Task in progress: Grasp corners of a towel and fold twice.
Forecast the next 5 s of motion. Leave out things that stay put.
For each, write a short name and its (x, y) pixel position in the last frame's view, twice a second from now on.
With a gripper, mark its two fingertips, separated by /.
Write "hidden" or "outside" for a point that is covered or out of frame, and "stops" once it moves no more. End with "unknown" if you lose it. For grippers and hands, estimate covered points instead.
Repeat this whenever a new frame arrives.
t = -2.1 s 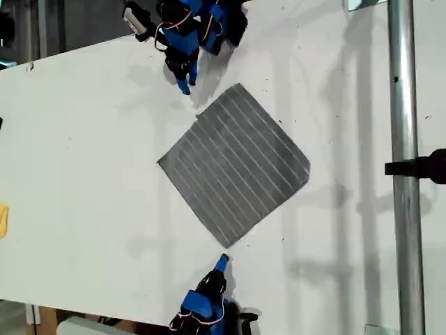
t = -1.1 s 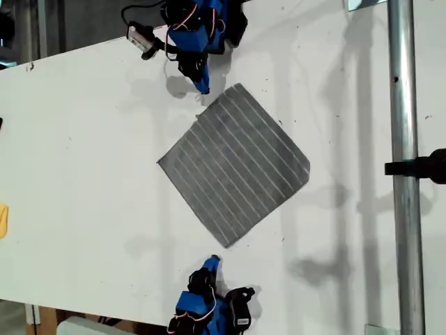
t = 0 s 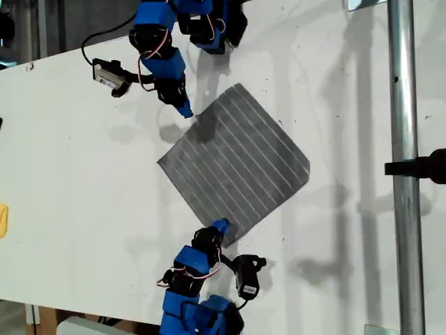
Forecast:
robot's left gripper: (226, 215)/(226, 216) (243, 202)/(243, 202) (255, 192)/(255, 192) (258, 191)/(258, 191) (254, 206)/(254, 206) (234, 215)/(234, 215) (220, 218)/(220, 218) (223, 232)/(223, 232) (228, 235)/(227, 236) (229, 236)/(229, 238) (229, 239)/(229, 241)
robot's right gripper: (186, 112)/(186, 112) (183, 128)/(183, 128) (192, 132)/(192, 132) (204, 124)/(204, 124) (219, 117)/(219, 117) (231, 120)/(231, 120) (220, 116)/(220, 116) (215, 99)/(215, 99) (235, 85)/(246, 106) (250, 95)/(262, 113) (258, 94)/(265, 108)

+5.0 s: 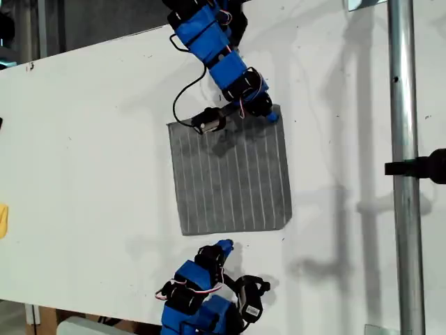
grey striped towel: (230, 171) (230, 169) (230, 169) (230, 169) (230, 169) (230, 170) (227, 172) (218, 174) (202, 175) (193, 176) (194, 177)
robot's left gripper: (229, 239)/(229, 241) (230, 240)/(230, 245) (249, 227)/(244, 237) (274, 215)/(265, 225) (279, 213)/(270, 224) (285, 212)/(282, 217) (281, 213)/(281, 214) (254, 224)/(254, 224) (212, 223)/(211, 224) (184, 226)/(184, 226) (196, 222)/(196, 223)
robot's right gripper: (258, 94)/(265, 108) (261, 102)/(261, 103) (261, 105)/(261, 105) (260, 106)/(260, 106) (260, 106)/(260, 106) (260, 106)/(260, 106) (258, 105)/(259, 105) (249, 107)/(249, 108) (192, 120)/(192, 120) (163, 126)/(163, 126) (182, 118)/(182, 118)

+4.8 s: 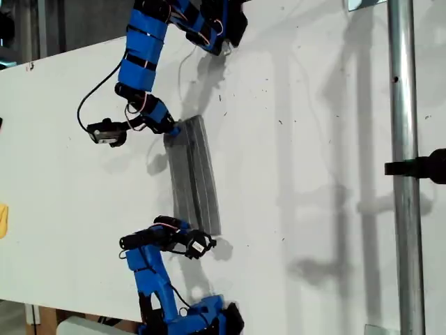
grey striped towel: (193, 177) (195, 176) (196, 176) (196, 176) (196, 176) (196, 176) (196, 176) (196, 176) (197, 180) (199, 172) (208, 136)
robot's left gripper: (188, 226)/(188, 227) (206, 222)/(206, 222) (208, 226)/(204, 237) (197, 237)/(194, 249) (194, 254)/(190, 269) (215, 265)/(215, 265) (226, 261)/(226, 261) stops
robot's right gripper: (173, 125)/(173, 125) (186, 116)/(186, 117) (189, 116)/(193, 124) (181, 103)/(186, 117) (175, 86)/(175, 107) (184, 77)/(179, 105) (187, 79)/(181, 107) (195, 97)/(189, 123) (193, 125)/(191, 137) (194, 115)/(194, 116) (191, 102)/(191, 103)

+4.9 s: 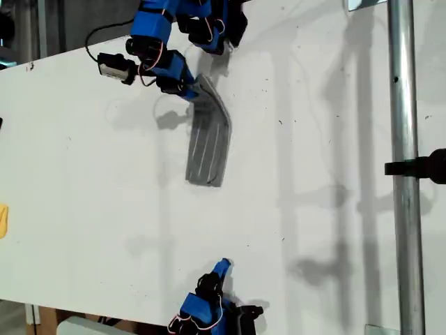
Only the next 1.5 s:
grey striped towel: (208, 133) (207, 155) stops
robot's right gripper: (192, 91)/(192, 91) (190, 160)/(189, 163) (167, 144)/(165, 149) (198, 92)/(198, 92)

